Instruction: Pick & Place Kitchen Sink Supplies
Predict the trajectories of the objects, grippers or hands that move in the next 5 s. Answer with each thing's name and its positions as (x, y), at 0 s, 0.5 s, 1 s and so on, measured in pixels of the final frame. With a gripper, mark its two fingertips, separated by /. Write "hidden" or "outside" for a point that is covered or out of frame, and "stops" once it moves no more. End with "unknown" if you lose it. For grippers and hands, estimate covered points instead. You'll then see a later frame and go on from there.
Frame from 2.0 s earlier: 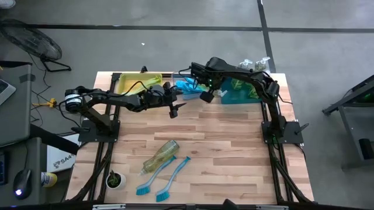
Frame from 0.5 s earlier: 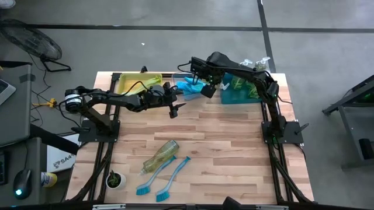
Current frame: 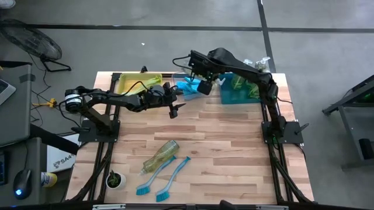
green soap pump bottle: (209, 79) (217, 82) (226, 85) (233, 87) (237, 90) (238, 91) (239, 92) (240, 92) (239, 92) (234, 97) (227, 96)
robot's right gripper: (208, 84)/(212, 75) (211, 81)/(216, 71) (232, 88)/(238, 80) (239, 100)/(245, 93) (242, 101)/(249, 95) (241, 100)/(250, 95) (238, 100)/(247, 98) (236, 98)/(245, 99) (236, 98)/(245, 99) (236, 97)/(247, 98) (237, 97)/(249, 97)

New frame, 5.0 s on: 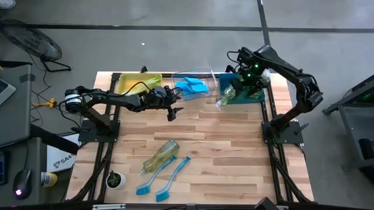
blue dish brush: (171, 180) (171, 180) (171, 180) (171, 180) (171, 180) (171, 180) (171, 180) (171, 180) (171, 181) (167, 177) (175, 173)
robot's left gripper: (181, 98)/(184, 107) (181, 98)/(184, 107) (181, 97)/(183, 106) (174, 105)/(176, 115) (165, 122)/(168, 132) (159, 133)/(162, 144) stops
robot's right gripper: (237, 97)/(249, 97) (228, 88)/(236, 84) (213, 101)/(217, 88) (207, 132)/(204, 119) (197, 151)/(192, 138) (191, 165)/(183, 154) (190, 167)/(184, 158) (189, 166)/(184, 159) (187, 165)/(183, 160) (186, 162)/(185, 161) (196, 159)/(195, 158)

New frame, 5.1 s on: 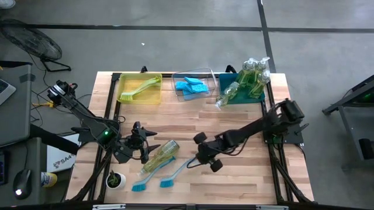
blue dish brush: (177, 172) (188, 150) (191, 140) (195, 131) (188, 125) (179, 119) (175, 116) (176, 117) (176, 115) (170, 105) (160, 90)
robot's left gripper: (157, 134)/(160, 144) (157, 132)/(161, 143) (162, 129)/(167, 139) (185, 125)/(186, 137) (186, 114)/(185, 128) (184, 111)/(183, 126) (183, 113)/(182, 122) (183, 116)/(183, 118) (184, 114)/(184, 116) (181, 100)/(182, 102) (165, 83)/(166, 84)
robot's right gripper: (199, 157)/(198, 156) (212, 145)/(211, 144) (214, 134)/(215, 132) (216, 129)/(216, 127) (211, 122)/(211, 120) (198, 121)/(199, 120) (198, 120)/(199, 118) (198, 120)/(198, 119) (199, 121)/(200, 112) (206, 127)/(207, 116) (207, 131)/(207, 120)

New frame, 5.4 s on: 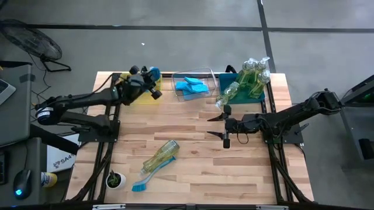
blue dish brush: (151, 78) (150, 79) (146, 79) stops
robot's left gripper: (156, 73)/(157, 74) (149, 72)/(150, 74) (142, 72)/(142, 73) (142, 76)/(143, 78) (142, 79)/(144, 81) (140, 80)/(142, 85) (142, 83)/(146, 88) (147, 102)/(150, 108) (148, 125)/(151, 131) (146, 136)/(148, 142) (145, 135)/(148, 142)
robot's right gripper: (207, 131)/(207, 121) (207, 129)/(208, 119) (207, 129)/(208, 119) (207, 129)/(208, 119) (207, 129)/(208, 119) (207, 129)/(208, 119) (207, 129)/(208, 119) (207, 129)/(208, 119) (207, 130)/(208, 120) (208, 135)/(207, 125) (195, 146)/(192, 136)

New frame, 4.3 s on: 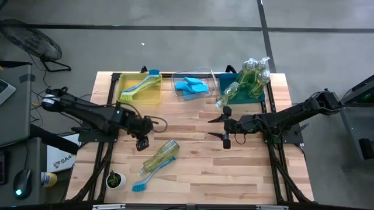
yellowish soap pump bottle: (160, 157) (160, 157) (160, 157) (160, 157) (160, 158) (160, 158) (160, 158) (163, 154) (168, 148) (182, 132) (197, 118)
robot's left gripper: (147, 134)/(149, 140) (146, 135)/(148, 142) (145, 135)/(148, 142) (145, 135)/(148, 142) (145, 134)/(148, 141) (145, 134)/(147, 141) (145, 134)/(147, 141) (145, 133)/(148, 140) (145, 133)/(148, 140) (146, 131)/(149, 138) (159, 123)/(163, 131)
robot's right gripper: (208, 132)/(208, 122) (203, 139)/(201, 129) (185, 150)/(180, 141) (179, 151)/(173, 140) (176, 150)/(169, 139) (175, 153)/(168, 143) (176, 153)/(170, 145) (178, 151)/(172, 143) (184, 144)/(179, 136) (199, 133)/(195, 123) (209, 125)/(210, 115)

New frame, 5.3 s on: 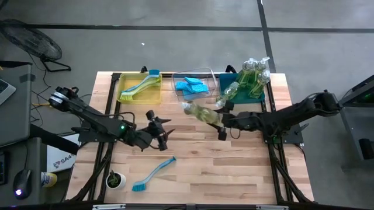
yellowish soap pump bottle: (203, 114) (207, 111) (208, 109) (204, 111) (198, 112) stops
robot's left gripper: (171, 120)/(174, 128) (193, 111)/(194, 120) (197, 110)/(196, 120) (199, 104)/(199, 117) (206, 105)/(205, 123) (207, 110)/(207, 121) (207, 110)/(207, 120) (205, 108)/(206, 118) (204, 108)/(205, 118) stops
robot's right gripper: (207, 123)/(209, 112) (208, 122)/(210, 111) (209, 119)/(211, 107) (205, 121)/(207, 110) (198, 123)/(199, 111) (196, 121)/(197, 110) (195, 122)/(197, 111) (200, 126)/(203, 112) (212, 122)/(213, 107) (206, 122)/(206, 104) (198, 123)/(196, 104)

